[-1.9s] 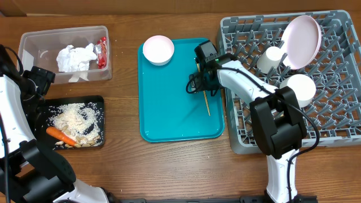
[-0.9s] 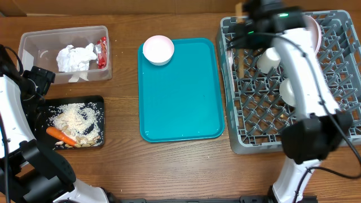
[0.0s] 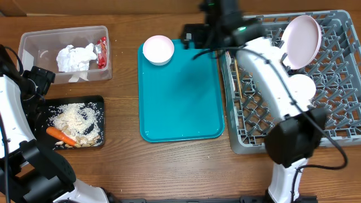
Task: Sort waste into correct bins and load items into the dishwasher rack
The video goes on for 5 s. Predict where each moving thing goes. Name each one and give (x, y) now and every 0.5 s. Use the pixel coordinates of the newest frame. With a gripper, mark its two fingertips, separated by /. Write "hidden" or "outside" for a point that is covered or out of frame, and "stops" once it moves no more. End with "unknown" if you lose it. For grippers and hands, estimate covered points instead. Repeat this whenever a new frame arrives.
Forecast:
small pink bowl: (159, 50) (162, 53) (180, 69) (188, 75) (193, 81) (219, 80) (275, 73) (277, 86) (264, 96) (265, 90) (261, 89)
robot's right gripper: (178, 38)/(204, 38) (165, 50)/(184, 57) (187, 70)/(200, 73) (172, 71)/(192, 68) (176, 89)/(181, 87) (192, 86)/(192, 86) (260, 61)/(260, 61) (269, 81)/(269, 81) (266, 92)/(266, 93) (267, 86)/(267, 86) (262, 85)/(262, 85)

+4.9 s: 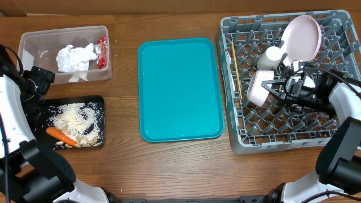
small pink bowl: (260, 88) (267, 91) (271, 105) stops
robot's right gripper: (262, 84)/(262, 84) (273, 89)/(273, 91) (308, 92)/(315, 100) (271, 96)/(273, 97) (277, 99)/(278, 99) (274, 90)/(279, 93) (271, 103)/(280, 107) (266, 121)/(292, 130) (260, 110)/(287, 113) (252, 115)/(278, 110) (252, 117)/(281, 112)

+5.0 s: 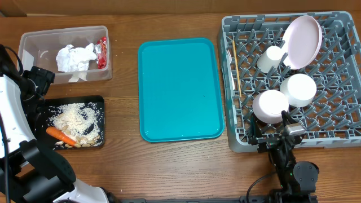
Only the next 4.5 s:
robot's left gripper: (41, 110)/(52, 82) (41, 110)/(52, 82) (41, 110)/(52, 82) (43, 114)/(61, 89) (90, 109)/(119, 111) (103, 118)/(133, 124) (96, 119)/(127, 121) stops

